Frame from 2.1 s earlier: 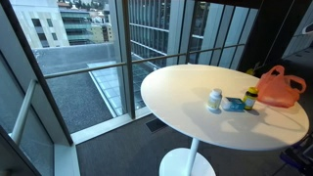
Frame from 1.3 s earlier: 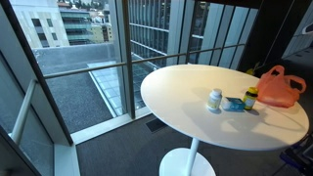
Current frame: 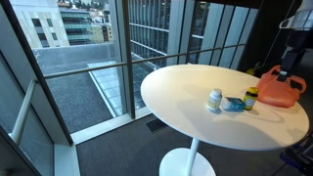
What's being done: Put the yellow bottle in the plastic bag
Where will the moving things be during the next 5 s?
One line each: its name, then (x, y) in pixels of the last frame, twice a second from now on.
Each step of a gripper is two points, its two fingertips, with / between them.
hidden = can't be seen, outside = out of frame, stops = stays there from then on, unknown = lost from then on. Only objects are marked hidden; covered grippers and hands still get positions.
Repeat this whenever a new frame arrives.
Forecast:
yellow bottle: (250, 99) (250, 99) (250, 99) (250, 99) (250, 99) (250, 99) (250, 99) (252, 96) (261, 82) (270, 69) (281, 56)
gripper: (287, 77)/(281, 81) (281, 78)/(270, 83) (280, 80)/(268, 85) (277, 80)/(265, 85) (270, 82)/(258, 86) (264, 88)/(251, 91) (260, 89)/(247, 92) (255, 91)/(248, 92) (260, 83)/(253, 84) (274, 64)/(267, 65) (291, 47)/(282, 48)

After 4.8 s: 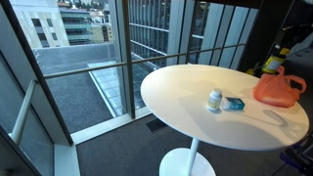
yellow bottle: (275, 61) (290, 49) (302, 49) (301, 60) (299, 70) (293, 77) (283, 81) (273, 84) (265, 86) (264, 86) (263, 86)
gripper: (284, 53)/(276, 54) (301, 41)/(292, 41) outside/(306, 41) outside/(305, 51) (310, 64)/(300, 64) (303, 71)/(293, 71) (291, 74)/(282, 74) (280, 78)/(272, 79) (277, 79)/(269, 80) stops

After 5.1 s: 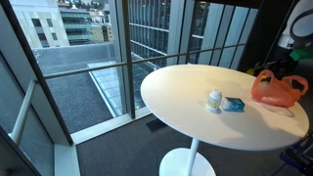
gripper: (279, 80)/(268, 81) (283, 79)/(266, 81) (286, 72)/(269, 74) (295, 70)/(277, 71) (294, 69)/(276, 70) (294, 70)/(276, 71) (283, 72)/(266, 73) (275, 73)/(259, 73) (271, 76)/(256, 77) (265, 78)/(260, 79) (265, 71)/(265, 71)

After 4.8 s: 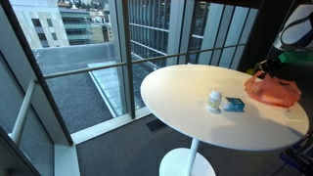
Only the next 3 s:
orange plastic bag: (273, 90) (275, 86) (276, 84) stops
gripper: (263, 76)/(263, 76) (270, 64)/(270, 64) (276, 54)/(275, 54) (281, 55)/(271, 56) (295, 54)/(277, 57) (308, 57)/(291, 60) outside/(309, 62)

